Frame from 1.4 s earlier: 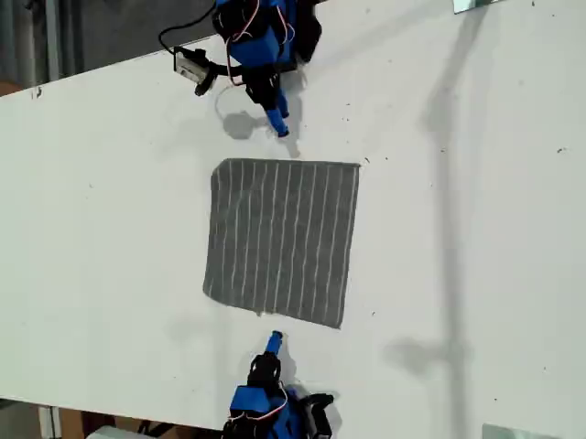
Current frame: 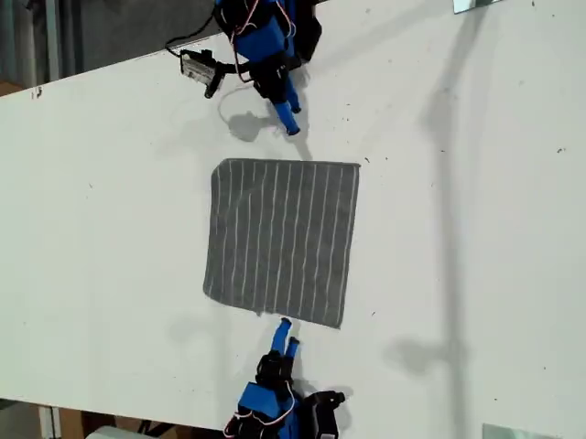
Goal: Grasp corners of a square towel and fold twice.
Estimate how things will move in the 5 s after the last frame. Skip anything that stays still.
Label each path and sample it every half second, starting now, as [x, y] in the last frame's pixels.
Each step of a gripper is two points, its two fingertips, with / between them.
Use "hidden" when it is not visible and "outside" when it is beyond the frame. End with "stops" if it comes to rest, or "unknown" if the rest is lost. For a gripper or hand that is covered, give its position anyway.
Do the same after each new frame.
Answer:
robot's left gripper: [294, 330]/[297, 344] [273, 325]/[276, 334] [273, 328]/[276, 338] [273, 328]/[277, 338] [274, 328]/[277, 338] [274, 328]/[278, 338] [283, 335]/[286, 345] [325, 316]/[322, 334] [340, 304]/[335, 321] [350, 303]/[344, 320] [357, 288]/[356, 291]
robot's right gripper: [295, 109]/[293, 127] [287, 140]/[296, 166] [347, 160]/[369, 184] [331, 153]/[352, 178] [335, 162]/[354, 185] [344, 162]/[347, 166] [345, 163]/[345, 164] stops

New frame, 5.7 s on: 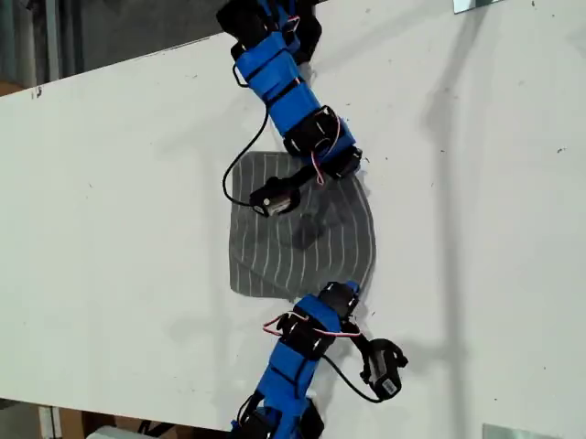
gray striped towel: [299, 227] [281, 227] [263, 227] [251, 226] [250, 223] [253, 223] [255, 223] [256, 222] [256, 222] [259, 216] [262, 218]
robot's left gripper: [360, 278]/[359, 279] [286, 288]/[286, 288] [234, 292]/[234, 292] [203, 282]/[203, 283] [218, 276]/[218, 277] [243, 274]/[243, 275] [255, 280]/[252, 289] [244, 294]/[241, 305] [240, 312]/[240, 324] [260, 325]/[260, 335] [257, 335]/[261, 345]
robot's right gripper: [346, 158]/[347, 158] [288, 169]/[288, 169] [238, 162]/[238, 162] [210, 155]/[210, 156] [230, 150]/[230, 150] [256, 149]/[257, 150] [264, 150]/[268, 164] [263, 135]/[268, 153] [250, 139]/[256, 165] [269, 125]/[275, 150] [276, 136]/[280, 159]

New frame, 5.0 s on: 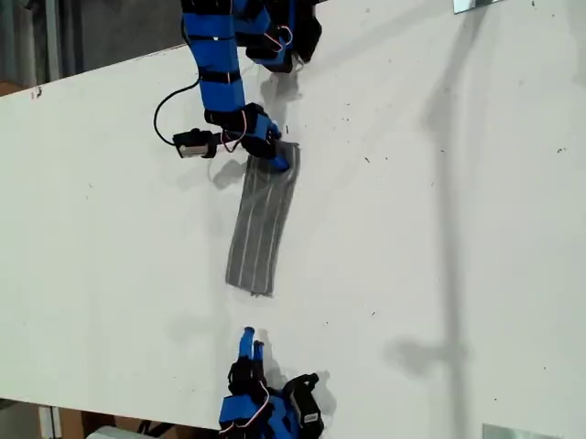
gray striped towel: [262, 218] [266, 192] [267, 193] [267, 195] [264, 195] [261, 196] [258, 213] [257, 233] [258, 235] stops
robot's right gripper: [276, 136]/[280, 159] [272, 110]/[272, 121] [280, 114]/[281, 136] [282, 125]/[282, 136] [281, 114]/[281, 115] [263, 140]/[263, 141] [262, 196]/[263, 197] [256, 225]/[256, 226] [241, 243]/[248, 259] [241, 203]/[245, 225] [301, 137]/[300, 158]

